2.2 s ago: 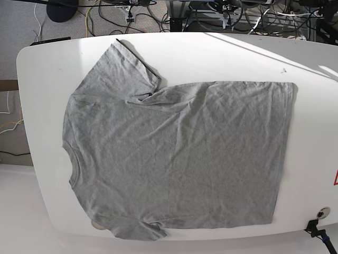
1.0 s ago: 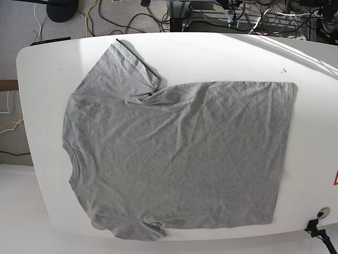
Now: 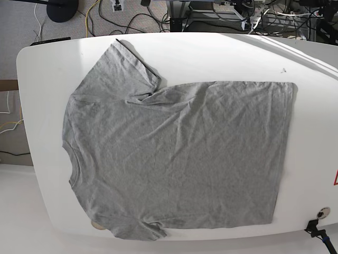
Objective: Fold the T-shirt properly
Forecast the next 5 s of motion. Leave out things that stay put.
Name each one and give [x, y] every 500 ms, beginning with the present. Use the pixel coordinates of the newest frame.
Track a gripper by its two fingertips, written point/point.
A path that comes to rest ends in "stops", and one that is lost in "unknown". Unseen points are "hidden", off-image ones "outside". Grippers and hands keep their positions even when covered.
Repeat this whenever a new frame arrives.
robot's left gripper: [241, 16]/[241, 16] [242, 9]/[242, 9] [245, 6]/[245, 6] [254, 7]/[254, 7] [258, 15]/[258, 15] [262, 25]/[257, 24] [270, 58]/[257, 56] [285, 78]/[271, 77] [300, 83]/[281, 85] [297, 83]/[280, 85] [297, 85]/[280, 87]
robot's right gripper: outside outside outside outside outside [109, 8]/[109, 8] [109, 45]/[109, 45] [112, 59]/[111, 59] [119, 59]/[105, 54] [106, 58]/[96, 50] [114, 52]/[105, 43]

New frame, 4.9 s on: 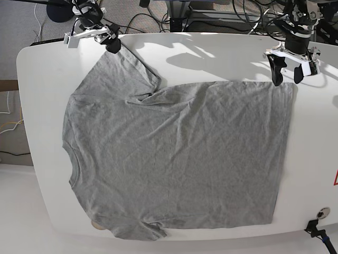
grey T-shirt: [172, 150] [172, 150] [172, 150] [172, 150] [172, 150] [172, 150] [172, 150] [172, 150] [174, 149] [175, 140] [175, 141]
robot's left gripper: [298, 84]/[280, 86] [298, 85]/[280, 87] [298, 90]/[280, 93] [295, 96]/[278, 98] [300, 85]/[285, 90] [295, 89]/[281, 93] [288, 93]/[273, 97] [279, 95]/[278, 96] [286, 98]/[286, 99] [284, 84]/[284, 84] [281, 72]/[281, 72]
robot's right gripper: [114, 54]/[105, 45] [124, 56]/[115, 48] [120, 55]/[120, 55] [119, 56]/[119, 56] [118, 56]/[118, 56] [118, 56]/[118, 56] [118, 55]/[118, 55] [119, 55]/[118, 55] [119, 55]/[118, 55] [119, 41]/[119, 41] [110, 46]/[110, 46]

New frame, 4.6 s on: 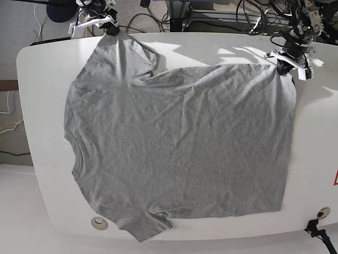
grey T-shirt: [175, 138] [175, 141] [175, 146] [176, 152] [178, 157] [178, 159] [179, 161] [179, 162] stops
robot's left gripper: [284, 78]/[283, 78] [282, 78]/[281, 78] [286, 111]/[286, 111] [285, 130]/[284, 130] [287, 135]/[286, 135] [288, 142]/[288, 142] [292, 144]/[292, 145] [297, 152]/[296, 152] [297, 160]/[297, 160] [319, 165]/[297, 172] [324, 141]/[299, 139]
robot's right gripper: [115, 37]/[114, 37] [109, 58]/[108, 58] [109, 99]/[108, 99] [104, 132]/[104, 132] [102, 152]/[102, 151] [102, 159]/[102, 158] [102, 162]/[102, 162] [100, 175]/[100, 175] [105, 171]/[105, 171] [100, 172]/[84, 162] [83, 126]/[62, 122]

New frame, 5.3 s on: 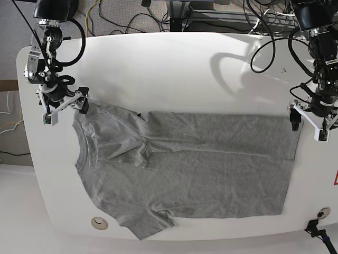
grey T-shirt: [181, 164] [181, 164] [181, 164] [181, 164] [179, 155] [177, 139] [180, 123] [184, 110] stops
robot's left gripper: [322, 135]/[297, 133] [321, 133]/[296, 131] [320, 127]/[297, 126] [313, 132]/[291, 134] [303, 128]/[296, 128] [297, 106]/[296, 106] [300, 69]/[299, 68] [309, 61]/[299, 59] [319, 72]/[301, 69] [323, 132]/[305, 131] [314, 157]/[298, 158]
robot's right gripper: [85, 114]/[65, 110] [100, 114]/[80, 111] [89, 113]/[88, 113] [89, 114]/[88, 114] [89, 114]/[88, 114] [80, 95]/[79, 95] [76, 66]/[75, 66] [79, 57]/[78, 57] [75, 65]/[62, 67] [79, 118]/[66, 120] [92, 157]/[80, 158]

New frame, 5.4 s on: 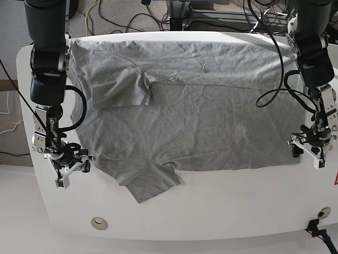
grey T-shirt: [184, 110] [184, 110] [184, 110] [184, 110] [185, 110] [185, 110] [185, 110] [186, 106] [188, 100] [189, 94] [187, 91]
robot's left gripper: [313, 156]/[297, 158] [317, 150]/[302, 153] [317, 150]/[302, 153] [317, 149]/[301, 151] [307, 150]/[292, 153] [302, 151]/[295, 153] [299, 152]/[297, 152] [302, 158]/[302, 158] [303, 150]/[303, 150] [313, 142]/[312, 142] [307, 121]/[307, 121]
robot's right gripper: [88, 172]/[76, 171] [101, 164]/[90, 163] [100, 163]/[97, 163] [101, 161]/[100, 161] [104, 161]/[103, 161] [104, 162]/[104, 161] [104, 162]/[104, 161] [98, 168]/[97, 168] [90, 158]/[90, 158] [89, 138]/[88, 138] [88, 123]/[87, 123]

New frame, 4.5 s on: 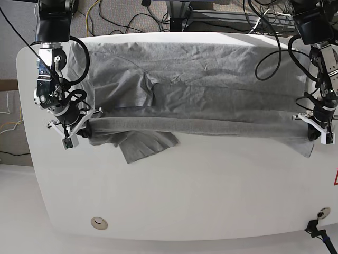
grey T-shirt: [189, 94] [187, 91] [189, 86] stops
robot's left gripper: [313, 142]/[312, 142] [307, 121]/[307, 121] [312, 115]/[311, 115] [325, 113]/[307, 112] [326, 130]/[309, 130] [299, 128]/[281, 126] [298, 127]/[281, 126] [308, 131]/[291, 129] [310, 125]/[293, 125] [297, 127]/[293, 127] [297, 137]/[293, 137]
robot's right gripper: [89, 138]/[88, 138] [88, 123]/[87, 123] [89, 118]/[88, 118] [95, 112]/[81, 116] [104, 144]/[90, 145] [119, 147]/[105, 147] [125, 148]/[112, 147] [139, 146]/[126, 147] [140, 146]/[126, 147] [133, 145]/[132, 145] [134, 153]/[133, 153]

